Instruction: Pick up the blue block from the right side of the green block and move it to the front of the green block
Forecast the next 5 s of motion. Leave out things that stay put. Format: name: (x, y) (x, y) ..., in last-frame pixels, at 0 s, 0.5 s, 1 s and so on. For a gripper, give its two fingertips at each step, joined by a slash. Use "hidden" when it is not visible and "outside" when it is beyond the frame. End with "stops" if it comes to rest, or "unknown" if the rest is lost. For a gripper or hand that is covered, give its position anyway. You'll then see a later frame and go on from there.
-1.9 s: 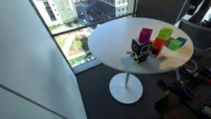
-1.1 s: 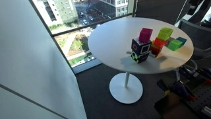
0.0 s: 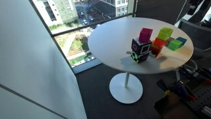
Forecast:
gripper: (203, 10)/(191, 15) (203, 10)/(191, 15) (204, 10)/(192, 15) (208, 12)/(195, 15) (207, 15)/(195, 18) (203, 15)/(192, 19) (201, 13)/(189, 17) (200, 13)/(189, 17) (200, 16)/(189, 20) (198, 20)/(187, 24) (194, 25)/(183, 28)

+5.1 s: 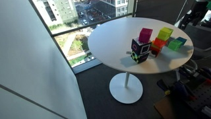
gripper: (194, 26)/(183, 29) (192, 30)/(182, 34) (190, 32)/(180, 36) (188, 32)/(178, 36) (186, 33)/(177, 36) (185, 33)/(176, 37) (185, 34)/(176, 37) (185, 34)/(176, 38) (186, 35)/(177, 38) (187, 36)/(177, 39) (188, 38)/(178, 41)

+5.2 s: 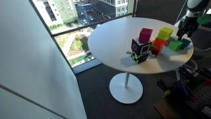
gripper: (188, 37)/(179, 41) (191, 38)/(181, 41) (194, 38)/(184, 41) (196, 35)/(186, 38) (197, 33)/(186, 36) (197, 33)/(188, 37) (198, 33)/(192, 37) (199, 32)/(193, 36) (198, 33)/(192, 38) (196, 36)/(191, 40) (195, 37)/(189, 42)

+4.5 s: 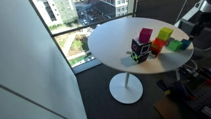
blue translucent block: (185, 45) (184, 45) (184, 45) (184, 45) (184, 45) (184, 45) (184, 44) (184, 44) (185, 43) (186, 42) (188, 41)
gripper: (196, 36)/(190, 41) (195, 37)/(189, 42) (194, 39)/(189, 43) (195, 40)/(189, 45) (195, 41)/(189, 46) (194, 41)/(188, 46) (193, 41)/(187, 46) (191, 43)/(187, 46) (191, 43)/(187, 45) (193, 41)/(188, 44) (196, 39)/(192, 41)

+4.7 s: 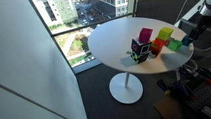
blue translucent block: (187, 41) (189, 41) (191, 41) (193, 42) (192, 45) (191, 45) (190, 46) (189, 47) (188, 48) (186, 48) (185, 48)
gripper: (194, 40)/(190, 43) (199, 38)/(193, 40) (202, 39)/(196, 41) (203, 41)/(197, 43) (203, 44)/(198, 47) (202, 45)/(197, 47) (200, 45)/(195, 47) (199, 47)/(193, 49) (197, 48)/(192, 50) (196, 48)/(190, 50) (195, 48)/(189, 50)

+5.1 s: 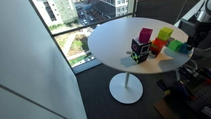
gripper: (195, 48)/(189, 50) (194, 47)/(188, 49) (193, 47)/(187, 50) (192, 47)/(186, 50) (192, 48)/(186, 50) (192, 47)/(185, 50) (194, 45)/(183, 49) (193, 43)/(182, 46) (191, 40)/(180, 43) (192, 35)/(182, 39) (193, 30)/(183, 33)

